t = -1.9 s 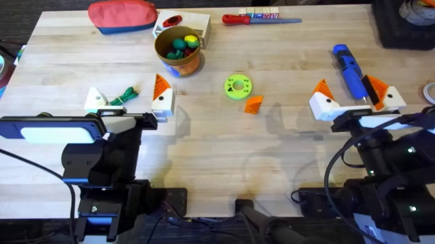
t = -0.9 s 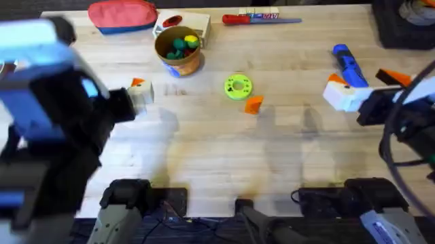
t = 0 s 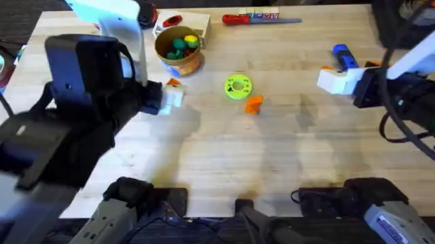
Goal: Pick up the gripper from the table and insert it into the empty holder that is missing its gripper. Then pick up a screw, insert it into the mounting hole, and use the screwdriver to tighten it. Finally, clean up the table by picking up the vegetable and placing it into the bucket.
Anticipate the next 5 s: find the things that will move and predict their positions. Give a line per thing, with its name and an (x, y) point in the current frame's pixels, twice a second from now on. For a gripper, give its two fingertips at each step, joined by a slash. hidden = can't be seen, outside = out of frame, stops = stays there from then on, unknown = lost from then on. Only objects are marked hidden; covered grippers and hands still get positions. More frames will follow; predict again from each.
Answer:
left gripper: (119, 80)/(172, 79) (131, 44)/(200, 44) (133, 37)/(205, 37) (134, 52)/(210, 66) (146, 67)/(216, 86) (160, 80)/(222, 101) (169, 87)/(226, 110) (169, 87)/(226, 111) (175, 90)/(229, 117) (187, 95)/(237, 130) (197, 100)/(243, 141)
right gripper: (323, 66)/(367, 62) (329, 62)/(376, 59) (324, 79)/(368, 76) (319, 122)/(360, 117) (318, 134)/(358, 128) (317, 136)/(358, 130) (317, 137)/(358, 131) (312, 122)/(353, 119) (298, 109)/(337, 103) (271, 109)/(307, 93) (249, 109)/(282, 86)

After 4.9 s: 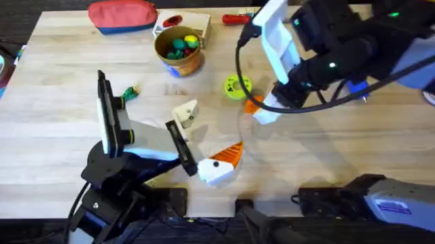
orange gripper finger: (254, 104) (254, 104) (254, 104) (260, 94) (260, 90) (237, 108) (218, 113) (209, 112) (203, 110) (197, 109) (193, 108)
left gripper: (196, 100)/(243, 141) (198, 101)/(244, 143) (198, 101)/(244, 143) (198, 101)/(244, 143) (198, 101)/(244, 143) (198, 101)/(244, 143) (198, 101)/(244, 143) (196, 100)/(243, 141) (193, 99)/(241, 136) (190, 98)/(239, 131) (187, 97)/(237, 127)
right gripper: (249, 108)/(283, 85) (249, 110)/(279, 87) (251, 107)/(270, 93) (262, 94)/(269, 88) (266, 87)/(269, 83) (245, 102)/(247, 105) (226, 105)/(229, 111) (216, 102)/(220, 110) (209, 100)/(214, 109) (200, 99)/(205, 107) (195, 98)/(200, 106)

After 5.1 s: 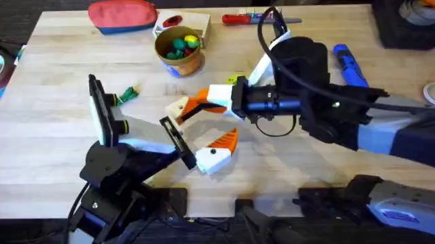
orange gripper finger: (192, 108) (198, 112) (202, 114) stops
left gripper: (187, 97)/(237, 127) (212, 105)/(241, 138) (222, 109)/(244, 143) stops
right gripper: (194, 98)/(200, 106) (188, 108)/(202, 117) (201, 93)/(217, 101) (225, 82)/(244, 82) (230, 87)/(248, 79) (229, 94)/(240, 84) (229, 96)/(236, 88) (223, 92)/(234, 83) (223, 95)/(233, 86) (225, 92)/(230, 88) (227, 78)/(231, 76)

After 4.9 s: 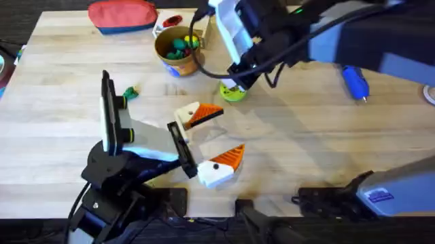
orange gripper finger: (203, 114) (203, 114) (204, 114) hidden hidden hidden hidden (207, 117) (213, 130) stops
small black screw: hidden hidden hidden hidden hidden hidden hidden (194, 115) (199, 129) stops
left gripper: (223, 110)/(244, 144) (223, 110)/(244, 144) (224, 111)/(245, 148) (225, 111)/(245, 148) (225, 111)/(245, 148) (225, 111)/(245, 148) (225, 111)/(245, 148) (227, 114)/(243, 145) (233, 128)/(236, 132) stops
right gripper: (226, 81)/(229, 79) (233, 67)/(237, 64) (200, 90)/(204, 87) (197, 98)/(200, 95) (193, 106)/(196, 103) (189, 114)/(192, 110) (238, 128)/(255, 100) (285, 147)/(311, 99) (308, 172)/(331, 126) (292, 147)/(320, 113) (302, 90)/(334, 79)

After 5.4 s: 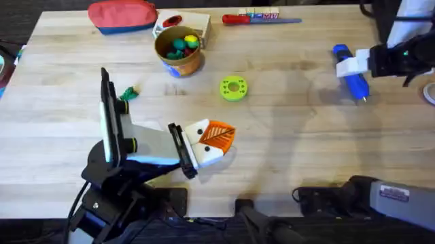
blue electric screwdriver: (351, 72) (351, 72) (350, 72) (347, 73) (376, 47) (354, 42) (317, 43) (278, 48) (239, 55) (200, 62) (198, 62)
right gripper: (338, 72)/(367, 65) (335, 63)/(363, 54) (331, 65)/(358, 56) (332, 63)/(350, 57) (366, 25)/(385, 23) (348, 16)/(369, 12) (315, 16)/(337, 8) (275, 28)/(298, 14) (229, 47)/(253, 26) (184, 66)/(207, 37) (182, 65)/(204, 38)

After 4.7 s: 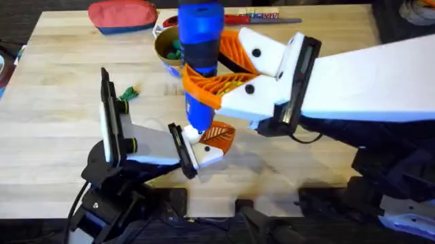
orange gripper finger: (214, 131) (214, 131) (214, 131) (214, 131) (214, 131) (214, 131) (214, 131) (212, 127) (203, 110) hidden hidden
small black screw: (200, 131) (200, 131) (200, 131) (200, 131) (200, 131) (200, 131) (200, 131) (198, 127) (189, 109) hidden hidden
blue electric screwdriver: (200, 61) (196, 62) (192, 68) (193, 48) (230, 32) (264, 44) (271, 63) (276, 62) stops
left gripper: (235, 128)/(235, 130) (235, 128)/(235, 130) (235, 128)/(235, 130) (235, 128)/(235, 130) (235, 128)/(235, 130) (235, 128)/(235, 130) (235, 128)/(235, 130) (232, 124)/(237, 133) (217, 103)/(240, 140) (187, 88)/(217, 116) (162, 76)/(198, 97)
right gripper: (184, 64)/(207, 36) (181, 65)/(203, 39) (177, 67)/(198, 43) (178, 47)/(204, 21) (215, 21)/(236, 4) (257, 42)/(271, 29) (259, 71)/(270, 52) (249, 81)/(273, 41) (247, 78)/(277, 42) (252, 74)/(283, 42) (256, 71)/(289, 41)

